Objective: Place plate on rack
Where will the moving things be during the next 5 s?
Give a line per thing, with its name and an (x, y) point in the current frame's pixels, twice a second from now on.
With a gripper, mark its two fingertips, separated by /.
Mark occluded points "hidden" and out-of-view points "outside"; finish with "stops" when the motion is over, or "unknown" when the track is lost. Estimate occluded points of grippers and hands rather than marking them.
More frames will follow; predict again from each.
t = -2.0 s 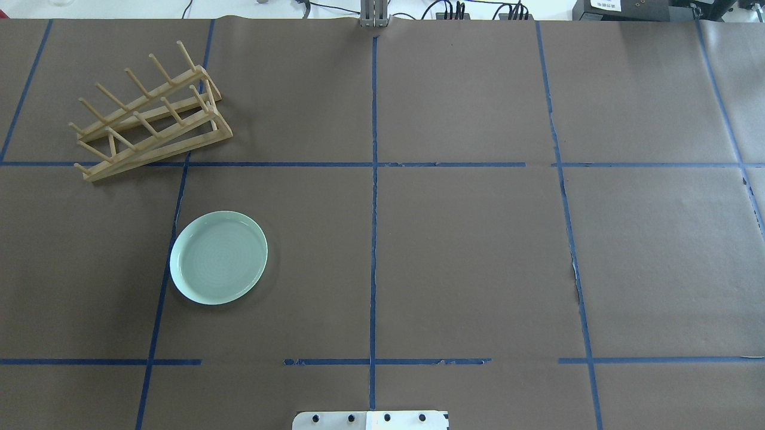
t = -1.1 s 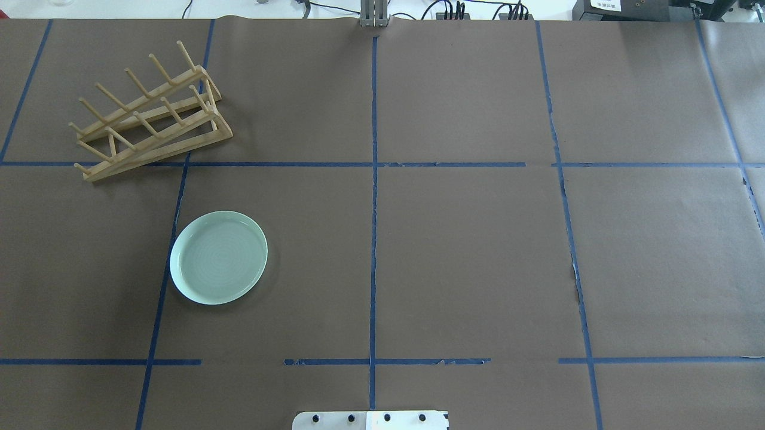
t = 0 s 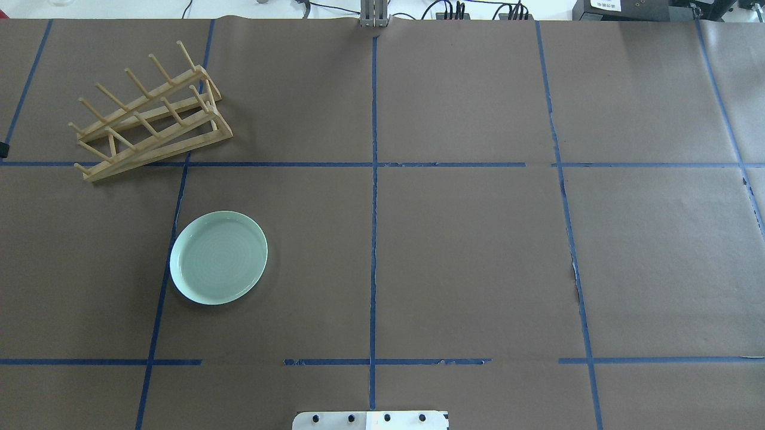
pale green plate: (219, 257) (219, 257) (219, 257) (219, 257) (219, 257) (219, 257) (219, 257) (219, 257) (220, 243) (223, 221) (210, 134)
robot's left gripper: outside/(7, 153) (92, 191)/(140, 175) (192, 233)/(239, 219) (220, 242)/(264, 232) (230, 233)/(272, 225) (240, 230)/(277, 224) (246, 231)/(273, 226) (247, 236)/(273, 231) (260, 239)/(264, 238) (265, 215)/(267, 215) (247, 109)/(248, 109)

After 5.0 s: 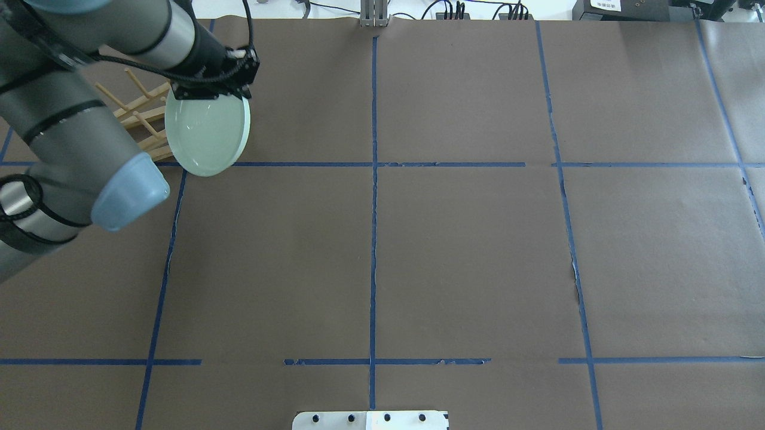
pale green plate: (208, 124) (198, 35) (164, 3) (148, 4) (145, 17) (149, 24) (161, 29) (168, 40) (173, 49) (177, 56) (178, 63)
robot's left gripper: (244, 95)/(245, 94) outside outside outside outside outside (156, 8)/(157, 8) (162, 19)/(163, 18) (177, 31)/(177, 31) (178, 39)/(179, 38) (179, 45)/(179, 45)

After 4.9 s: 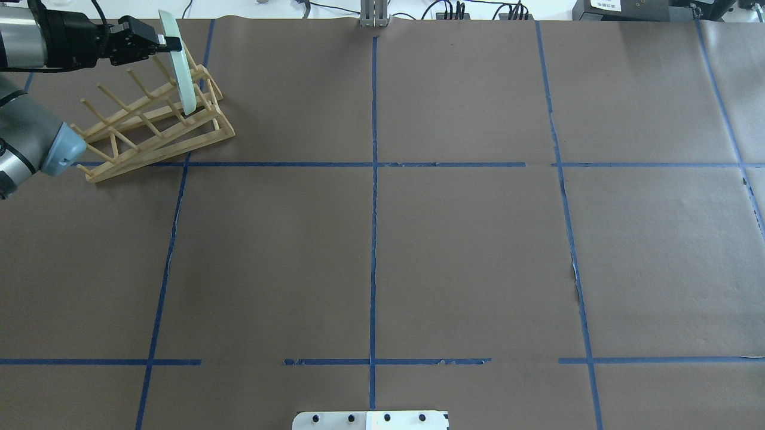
robot's left gripper: (179, 44)/(179, 44) (178, 48)/(178, 47) (173, 50)/(182, 40) (136, 29)/(149, 7) (36, 30)/(55, 15) outside outside outside outside outside outside

